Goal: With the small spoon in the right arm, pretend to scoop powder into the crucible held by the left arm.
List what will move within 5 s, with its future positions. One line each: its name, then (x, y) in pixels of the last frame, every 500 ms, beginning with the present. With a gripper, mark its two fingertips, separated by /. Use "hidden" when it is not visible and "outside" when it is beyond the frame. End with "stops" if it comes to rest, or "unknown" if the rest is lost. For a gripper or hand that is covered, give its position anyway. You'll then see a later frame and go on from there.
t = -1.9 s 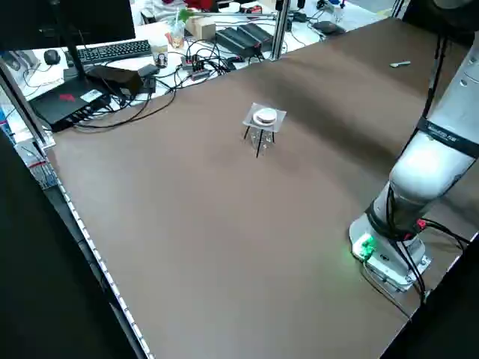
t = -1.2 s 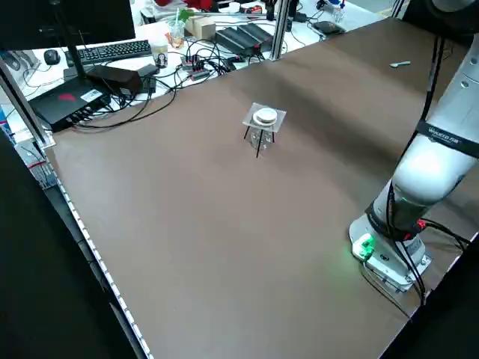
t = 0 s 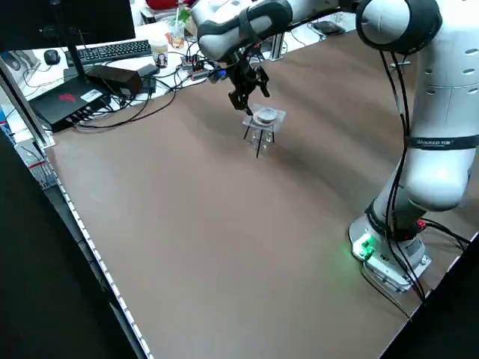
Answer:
small white crucible: (266, 115) (266, 115) (266, 115) (267, 115) (268, 115) (277, 100) (294, 82) (315, 69) (324, 66) (331, 64) (330, 64)
small pale green spoon: (400, 64) (400, 64) (400, 64) (400, 64) (400, 64) (400, 64) (400, 64) (399, 65) (392, 70) (385, 76) (377, 89)
left gripper: (250, 114)/(268, 96) (254, 120)/(269, 104) (258, 124)/(270, 111) (260, 122)/(269, 114) (263, 121)/(268, 117) (273, 106)/(276, 103) (290, 88)/(294, 85) (312, 74)/(315, 71) (322, 72)/(325, 68) (329, 69)/(332, 66) (329, 69)/(332, 66)
right gripper: outside outside outside outside outside outside (403, 65)/(408, 61) (403, 65)/(406, 63) (399, 70)/(401, 67) (394, 76)/(397, 74) (385, 89)/(388, 87)

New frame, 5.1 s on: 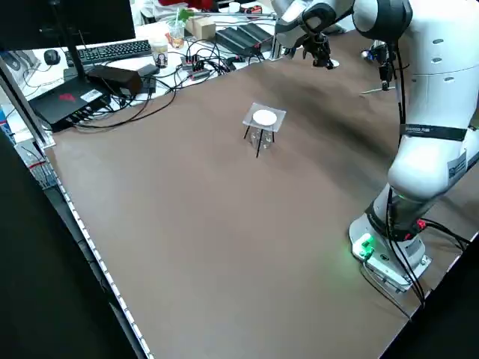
small white crucible: (330, 64) (336, 62) (342, 61) (347, 59) (352, 58) (355, 57) (353, 57) (351, 56) (341, 56) (318, 58) (297, 64)
small pale green spoon: (376, 91) (372, 74) (369, 57) (368, 46) (371, 44) (373, 43) (373, 43) (372, 43) (376, 44) (385, 49) (393, 53)
left gripper: (329, 69)/(332, 66) (334, 67)/(337, 64) (340, 65)/(343, 63) (345, 64)/(348, 62) (351, 63)/(353, 61) (354, 63)/(356, 60) (352, 62)/(355, 60) (350, 61)/(353, 59) (340, 61)/(343, 59) (315, 63)/(319, 60) (294, 70)/(297, 67)
right gripper: (384, 91)/(387, 89) (380, 75)/(383, 73) (376, 59)/(379, 57) (375, 48)/(378, 46) (380, 45)/(383, 43) (384, 43)/(386, 41) (383, 42)/(385, 40) (382, 42)/(384, 39) (385, 43)/(387, 41) (393, 48)/(395, 46) (399, 53)/(402, 51)

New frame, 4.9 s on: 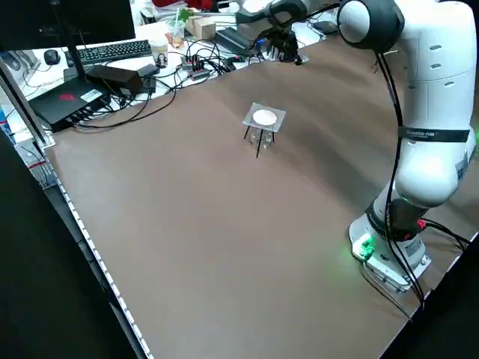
small white crucible: (301, 59) (288, 79) (275, 98) (271, 107) (268, 114) stops
small pale green spoon: (392, 52) (395, 57) (397, 62) stops
left gripper: (297, 64)/(301, 61) (284, 85)/(288, 81) (270, 105)/(274, 101) (267, 114)/(272, 109) (265, 122)/(271, 115) (262, 97)/(273, 90) (259, 67)/(276, 60) (261, 38)/(282, 33) (269, 12)/(290, 8) (274, 12)/(296, 8) (277, 16)/(300, 11)
right gripper: (399, 52)/(401, 49) (401, 57)/(404, 54) (402, 63)/(406, 58) (405, 61)/(411, 54) (407, 58)/(416, 49) outside outside outside outside outside outside

